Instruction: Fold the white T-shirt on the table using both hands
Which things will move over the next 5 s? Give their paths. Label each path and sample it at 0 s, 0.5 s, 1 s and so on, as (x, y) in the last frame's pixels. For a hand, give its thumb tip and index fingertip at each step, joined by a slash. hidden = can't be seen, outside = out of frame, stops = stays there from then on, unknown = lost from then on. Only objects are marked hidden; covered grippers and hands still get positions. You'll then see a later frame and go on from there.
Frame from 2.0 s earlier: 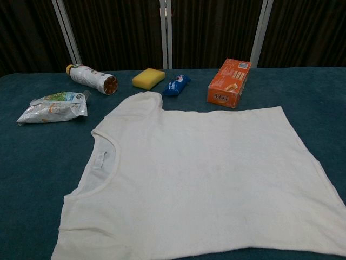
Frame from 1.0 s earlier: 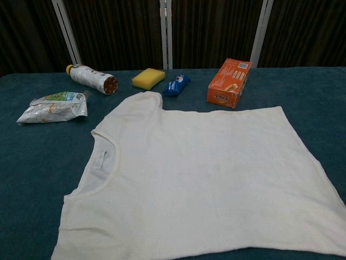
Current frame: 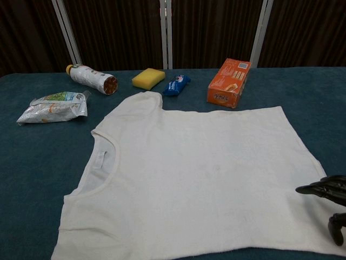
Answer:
left robot hand: outside outside outside outside outside (3, 259)/(32, 234) (24, 259)/(54, 233) (56, 259)/(83, 232) (73, 255)/(85, 241) (77, 253)/(85, 244) (53, 244)/(64, 233)
right robot hand: (345, 259)/(339, 244) (345, 255)/(338, 240) (345, 246)/(342, 234) (345, 244)/(345, 237) (345, 243)/(345, 235) (345, 242)/(345, 235) stops

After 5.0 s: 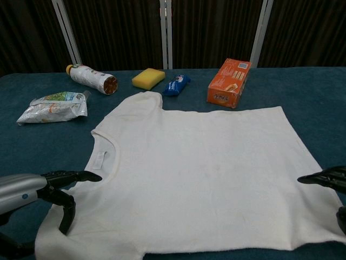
white T-shirt: (189, 182) (181, 194) (177, 209) (177, 209) (181, 191) (185, 178) (185, 170) (187, 166) (187, 161) stops
left robot hand: (53, 244)/(64, 233) (8, 259)/(20, 250) (0, 259)/(0, 259) (0, 259)/(0, 259) (22, 198)/(34, 191) (59, 152)/(73, 148) (75, 131)/(88, 126) (80, 125)/(92, 121) (80, 122)/(91, 117) (81, 123)/(91, 119) (81, 127)/(92, 116)
right robot hand: (345, 239)/(345, 234) (345, 252)/(345, 244) (345, 259)/(345, 259) (345, 259)/(345, 259) (345, 199)/(345, 192) (317, 151)/(315, 147) (296, 131)/(296, 129) (290, 125)/(289, 122) (287, 121)/(287, 118) (290, 127)/(285, 118) (306, 128)/(281, 92)

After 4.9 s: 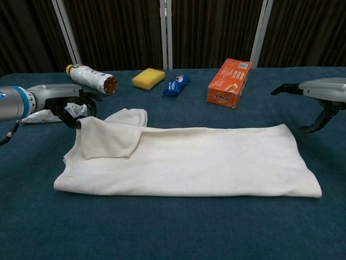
left robot hand: (82, 126)/(92, 120) (79, 133)/(91, 103) (70, 130)/(90, 88) (75, 146)/(88, 121) (87, 157)/(94, 144) (92, 159)/(100, 146) (98, 155)/(101, 149) (98, 151)/(102, 148) (97, 150)/(101, 148) (97, 149)/(101, 148) (101, 141)/(104, 140)
right robot hand: (299, 129)/(272, 94) (333, 122)/(317, 86) outside outside outside outside outside outside outside outside outside

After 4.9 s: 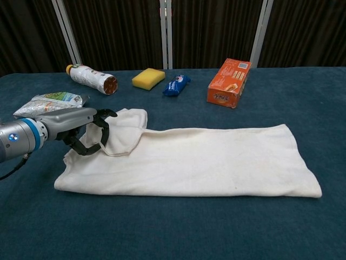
left robot hand: (99, 146)/(103, 145) (105, 120)/(109, 118) (112, 112)/(120, 105) (120, 111)/(130, 94) (122, 100)/(132, 81) (121, 102)/(129, 88) (124, 113)/(129, 104) (127, 115)/(131, 107) (128, 116)/(129, 109) (129, 119)/(128, 110) (126, 118)/(125, 109)

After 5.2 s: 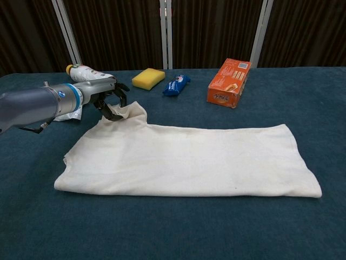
left robot hand: (122, 117)/(123, 108) (108, 126)/(113, 117) (110, 130)/(114, 120) (116, 143)/(118, 135) (112, 145)/(120, 139) (93, 146)/(116, 104) (80, 134)/(107, 91) (104, 144)/(125, 110) (113, 145)/(130, 117) (119, 148)/(135, 117) (129, 159)/(148, 131)

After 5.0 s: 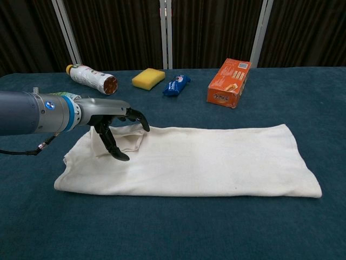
left robot hand: (129, 159)/(148, 131) (125, 171)/(145, 141) (117, 136)/(138, 101) (39, 109)/(56, 52) outside outside outside outside outside outside outside
right robot hand: outside outside outside outside (345, 154)/(316, 116) (336, 160)/(285, 123) (320, 164)/(265, 131) (313, 166)/(257, 134) (294, 159)/(241, 121) (289, 159)/(252, 142) (288, 158)/(268, 149)

